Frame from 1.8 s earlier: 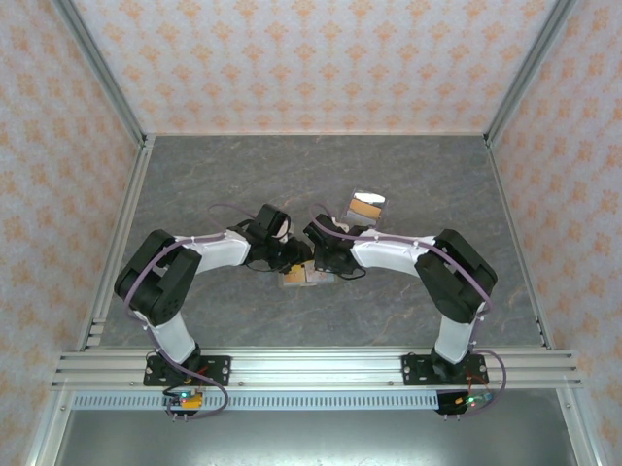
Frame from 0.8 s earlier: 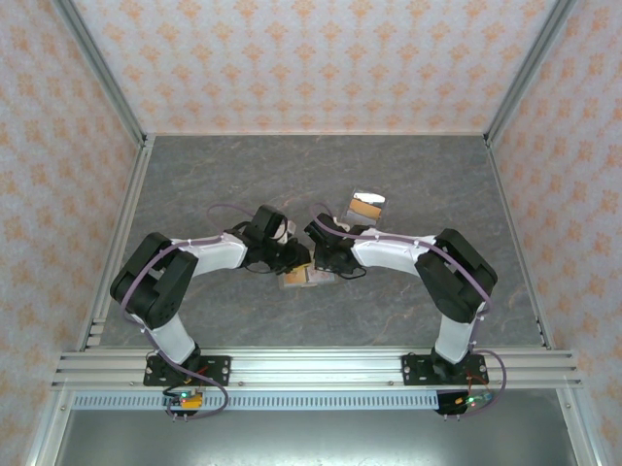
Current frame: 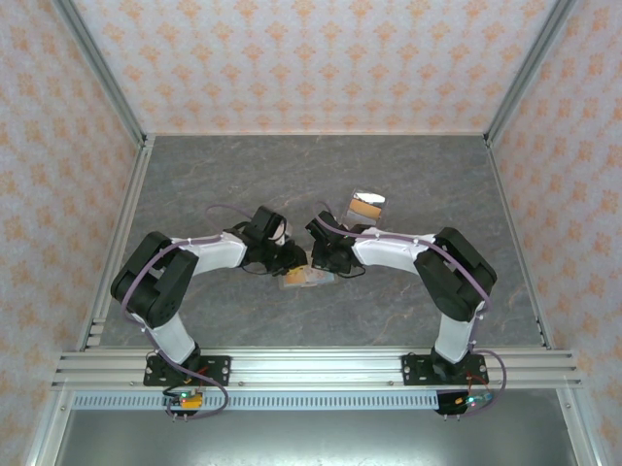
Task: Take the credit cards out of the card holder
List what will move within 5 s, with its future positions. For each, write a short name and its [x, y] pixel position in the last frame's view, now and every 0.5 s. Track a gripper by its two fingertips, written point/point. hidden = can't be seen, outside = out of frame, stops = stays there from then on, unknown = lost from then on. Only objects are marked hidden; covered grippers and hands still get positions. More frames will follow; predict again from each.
pale pink credit card: [312, 266] [307, 265] [298, 265] [295, 244] [304, 224] [312, 212] [330, 202] [360, 189] [360, 201] [361, 216] [359, 219]
robot's left gripper: [302, 267]/[307, 264] [303, 263]/[304, 263] [289, 262]/[289, 262] [280, 246]/[281, 246] [298, 217]/[298, 216] [304, 210]/[304, 210] [290, 222]/[300, 211] [250, 239]/[277, 226] [241, 243]/[272, 231] stops
robot's right gripper: [321, 263]/[325, 264] [321, 263]/[325, 263] [323, 262]/[327, 263] [319, 245]/[333, 249] [314, 208]/[331, 222] [312, 202]/[318, 212] [321, 207]/[321, 207] [364, 190]/[364, 190] [363, 199]/[363, 199] [361, 211]/[361, 211] [356, 212]/[364, 206]

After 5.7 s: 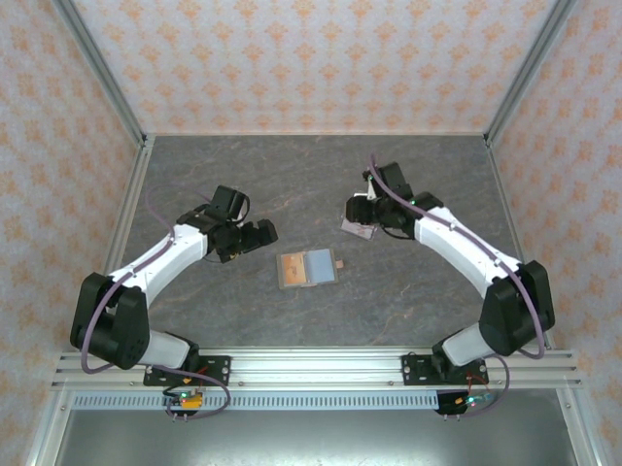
orange credit card: [294, 269] [294, 269] [294, 269] [293, 269] [293, 268] [296, 267] [296, 267] [298, 266] [299, 266] [299, 265] [314, 249]
robot's left gripper: [241, 251]/[271, 238] [248, 257]/[277, 243] [252, 260]/[278, 246] [266, 259]/[283, 250] [281, 269]/[289, 265] [283, 268]/[286, 267] [285, 267]/[286, 267] [284, 267]/[285, 267] [278, 267]/[284, 265] [285, 263]/[287, 262] [287, 264]/[288, 263]
robot's right gripper: [351, 210]/[365, 211] [314, 252]/[332, 253] [298, 261]/[308, 262] [301, 261]/[305, 262] [302, 261]/[305, 261] [303, 260]/[307, 261] [304, 260]/[307, 261] [305, 260]/[306, 260] [311, 257]/[311, 257] [311, 258]/[311, 258] [301, 255]/[305, 257]

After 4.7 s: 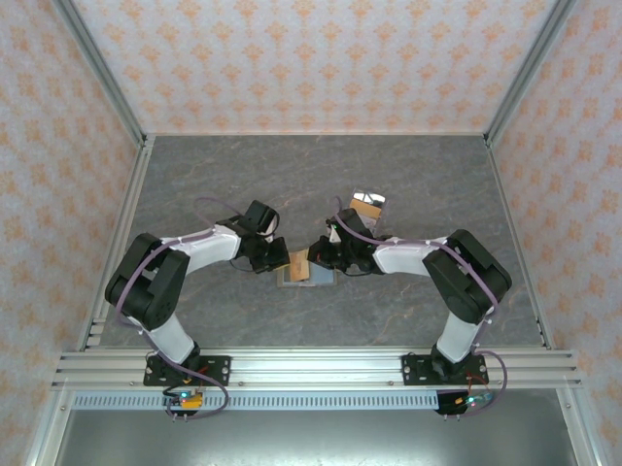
orange credit card: [299, 265] [323, 238] [347, 212] [371, 185] [369, 191] [366, 197] [364, 203] [364, 207] hidden hidden [364, 207]
robot's left gripper: [286, 264]/[287, 264] [287, 263]/[288, 263] [273, 257]/[286, 252] [235, 249]/[266, 237] [231, 250]/[264, 238] [233, 251]/[265, 239] [233, 253]/[265, 241] [233, 254]/[265, 242] [233, 254]/[265, 242] [252, 257]/[278, 247] [267, 264]/[285, 258]
robot's right gripper: [308, 257]/[309, 258] [303, 258]/[305, 259] [330, 239]/[330, 239] [374, 185]/[374, 185] [363, 184]/[363, 184] [360, 201]/[360, 201] [362, 201]/[362, 201] [360, 202]/[365, 196] [360, 183]/[369, 179] [333, 218]/[345, 219] [309, 260]/[321, 261]

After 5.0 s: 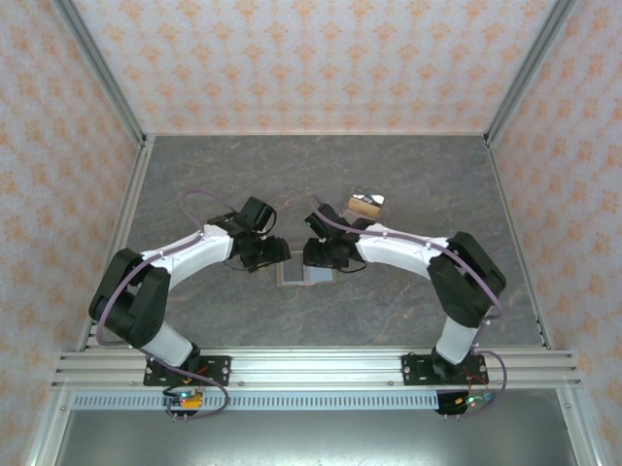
open card holder wallet: [306, 267] [306, 267] [306, 267] [306, 267] [303, 267] [298, 268] [294, 269] stops
robot's left gripper: [267, 264]/[285, 258] [264, 258]/[279, 252] [276, 261]/[286, 257] [283, 265]/[291, 262] [287, 265]/[293, 263] [290, 264]/[290, 264] [279, 262]/[283, 261] [296, 259]/[309, 253] [284, 257]/[295, 251] [278, 265]/[286, 259] [283, 264]/[290, 260]
robot's right gripper: [309, 259]/[322, 260] [302, 268]/[313, 267] [305, 268]/[312, 267] [306, 268]/[311, 267] [307, 268]/[311, 267] [312, 266]/[316, 266] [315, 254]/[321, 254] [324, 250]/[329, 250] [318, 252]/[326, 252] [306, 268]/[313, 267] [307, 267]/[314, 267]

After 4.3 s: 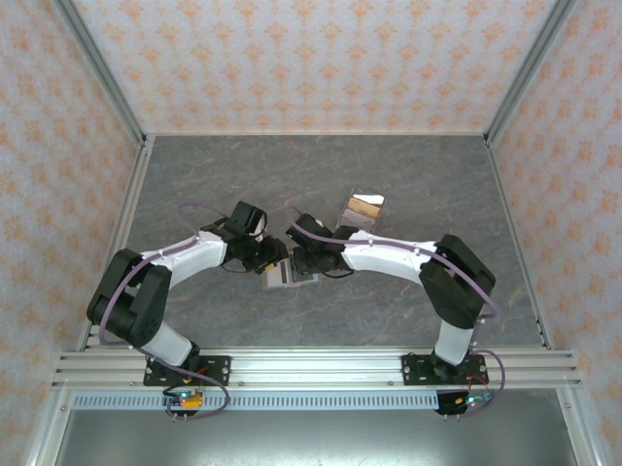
black credit card: [300, 267] [300, 267] [300, 267] [299, 267] [299, 267] [298, 266] [294, 266] [277, 252] [282, 230] [298, 215] [300, 214]
robot's left gripper: [276, 264]/[286, 258] [282, 262]/[289, 258] [286, 269]/[292, 264] [288, 269]/[294, 265] [290, 267]/[294, 264] [292, 263]/[295, 261] [288, 263]/[288, 263] [265, 250]/[266, 250] [273, 229]/[273, 229] [290, 214]/[290, 214] [292, 214]/[292, 214]
robot's right gripper: [302, 263]/[310, 262] [308, 267]/[314, 267] [308, 267]/[313, 267] [307, 268]/[311, 267] [307, 267]/[310, 267] [307, 267]/[310, 267] [308, 267]/[311, 267] [311, 253]/[318, 253] [307, 232]/[326, 236] [303, 212]/[315, 222] [303, 210]/[306, 213]

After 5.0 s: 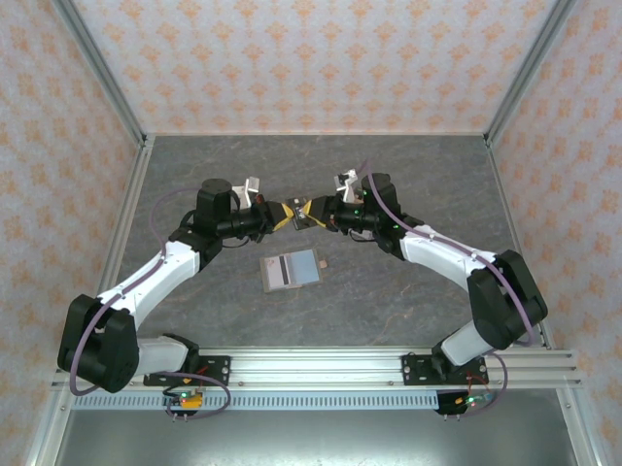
black credit card: [300, 214] [333, 201] [365, 189] [368, 193] [367, 193] [367, 195] [368, 196] [368, 196] hidden [368, 196] [368, 196]
robot's left gripper: [292, 214]/[292, 214] [265, 232]/[280, 220] [253, 242]/[275, 227] [251, 245]/[277, 230] [250, 247]/[277, 232] [250, 247]/[277, 232] [250, 248]/[277, 232] [249, 249]/[275, 233] [242, 254]/[271, 238] [230, 262]/[260, 246] [230, 263]/[260, 247]
robot's right gripper: [303, 210]/[306, 213] [331, 200]/[331, 201] [370, 190]/[370, 190] [372, 184]/[372, 184] [369, 190]/[369, 190] [369, 190]/[370, 188] [369, 193]/[373, 187] [354, 186]/[364, 182] [315, 233]/[325, 231] [287, 261]/[297, 261] [284, 264]/[294, 264]

